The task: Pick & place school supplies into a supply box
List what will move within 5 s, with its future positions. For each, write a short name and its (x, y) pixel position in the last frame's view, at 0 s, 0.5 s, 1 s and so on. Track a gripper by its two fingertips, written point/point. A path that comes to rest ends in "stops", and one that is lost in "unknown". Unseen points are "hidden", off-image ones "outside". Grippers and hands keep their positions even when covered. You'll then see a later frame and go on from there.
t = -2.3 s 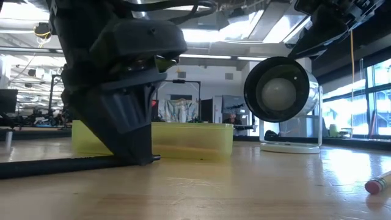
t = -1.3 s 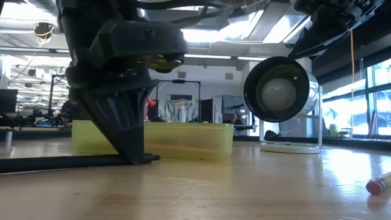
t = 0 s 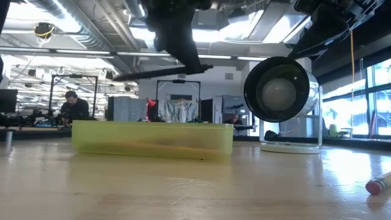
black pen: (162, 73) (154, 104) (158, 112) (160, 122) (161, 143) (163, 149) stops
robot's left gripper: (195, 70)/(196, 69) (183, 108)/(184, 107) (195, 104)/(195, 104) (192, 110)/(193, 109) (193, 100)/(195, 96) (237, 3)/outside outside outside outside (258, 0)/outside (258, 1)/outside
robot's right gripper: (293, 51)/(289, 58) (292, 51)/(288, 58) (291, 51)/(288, 58) (292, 52)/(288, 58) (295, 35)/(289, 44) outside/(320, 7) outside outside outside outside outside/(358, 153)

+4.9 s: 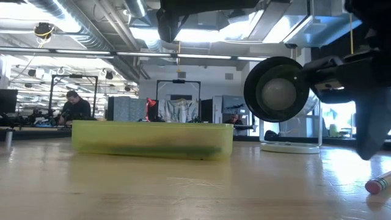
yellow pencil with pink eraser: (382, 183) (382, 183) (382, 183) (386, 185) (384, 188) (377, 166) (351, 172) (351, 167) (340, 154) stops
robot's left gripper: (258, 1)/outside (257, 3)/outside (256, 6)/outside (254, 8)/outside (252, 14)/outside (251, 15)/outside (251, 14)/outside (241, 31)/(253, 8) (244, 39)/(256, 21) (246, 42)/(257, 25) (247, 53)/(258, 41)
robot's right gripper: outside/(366, 154) outside/(353, 148) outside/(361, 178) outside/(370, 206) outside/(383, 215) (362, 165)/(357, 164) (325, 120)/(325, 120) (380, 168)/(367, 165) (379, 65)/(356, 70) outside/(385, 84) outside/(375, 124)

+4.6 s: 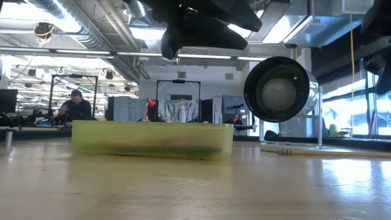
yellow pencil with pink eraser: (338, 153) (338, 153) (338, 153) (338, 153) (335, 154) (328, 157) (319, 162) (314, 168) (312, 172) (312, 176) (312, 178)
robot's left gripper: (246, 44)/(258, 28) (247, 57)/(258, 45) (252, 67)/(261, 57) (257, 65)/(264, 52) (258, 63)/(265, 49) (259, 56)/(265, 39) (258, 49)/(263, 30) (232, 71)/(230, 55) (226, 99)/(227, 89) (235, 128)/(239, 128) (257, 159)/(265, 162)
robot's right gripper: outside/(380, 94) outside/(371, 129) (386, 153)/(367, 153) (367, 160)/(354, 157) (348, 164)/(342, 162) (328, 167)/(324, 165) (314, 180)/(310, 177) (339, 199)/(330, 194) (351, 207)/(338, 200) (368, 216)/(350, 207) outside/(356, 211)

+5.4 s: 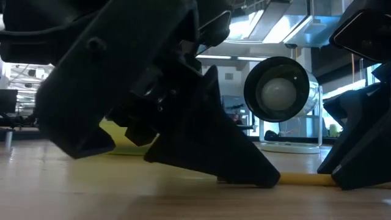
yellow pencil with pink eraser: (312, 180) (312, 180) (308, 169) (303, 151) (275, 70) hidden (159, 110) (158, 126) stops
robot's left gripper: (251, 197)/(258, 208) (253, 219)/outside outside (259, 194)/(260, 195) (221, 69)/(221, 69) (148, 14)/(148, 14) (123, 99)/(123, 98) (133, 108)/(133, 108) (143, 69)/(143, 65) (141, 1)/outside (150, 14)/(150, 6)
robot's right gripper: outside/(358, 212) outside/(357, 212) (381, 175)/(359, 172) (383, 44)/(364, 55) outside/(370, 4) (381, 0)/(364, 14) (350, 5)/(339, 15) (346, 7)/(337, 16) outside outside outside

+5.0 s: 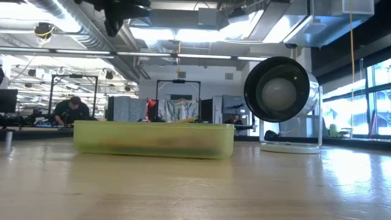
robot's left gripper: (150, 14)/(150, 6) (153, 17)/(155, 11) (157, 49)/(158, 44) (173, 73)/(173, 67) (177, 93)/(177, 92) (179, 93)/(179, 92) (181, 93)/(182, 88) (185, 107)/(184, 100) (184, 130)/(183, 129) (182, 136)/(181, 135) (181, 140)/(181, 140)
robot's right gripper: outside outside outside/(269, 2) (253, 14)/(254, 16) (253, 14)/(254, 17) (252, 15)/(254, 17) (254, 20)/(256, 22) (256, 24)/(257, 27) (256, 24)/(257, 26) (256, 24)/(257, 26) (257, 27)/(258, 29)

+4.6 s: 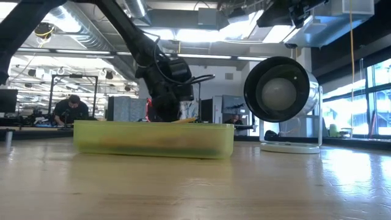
black pen: (163, 151) (159, 150) (154, 151) (155, 154) (164, 159) (156, 169) (138, 185) (119, 200) (118, 212) (147, 213) (118, 207)
yellow pencil with pink eraser: (160, 126) (158, 126) (154, 126) (156, 126) (163, 125) (158, 123) (149, 120) (139, 116) (137, 111) (152, 108) (145, 108)
translucent green supply box: (154, 139) (150, 139) (146, 139) (147, 140) (159, 137) (153, 139) (156, 139) (159, 139) (172, 139) (194, 137) (167, 132)
robot's left gripper: (182, 138)/(181, 137) (180, 140)/(180, 140) (180, 136)/(180, 136) (185, 121)/(185, 121) (185, 102)/(185, 102) (180, 91)/(180, 92) (188, 61)/(189, 62) (183, 48)/(183, 48) (186, 39)/(187, 39) (186, 32)/(187, 32) (186, 32)/(187, 32)
robot's right gripper: (256, 24)/(257, 26) (257, 27)/(258, 29) (257, 27)/(258, 30) (257, 26)/(258, 28) (258, 23)/(258, 26) (258, 18)/(257, 23) (232, 21)/(231, 28) (234, 39)/(232, 48) (225, 42)/(223, 51) (220, 36)/(217, 45) (218, 33)/(215, 42)

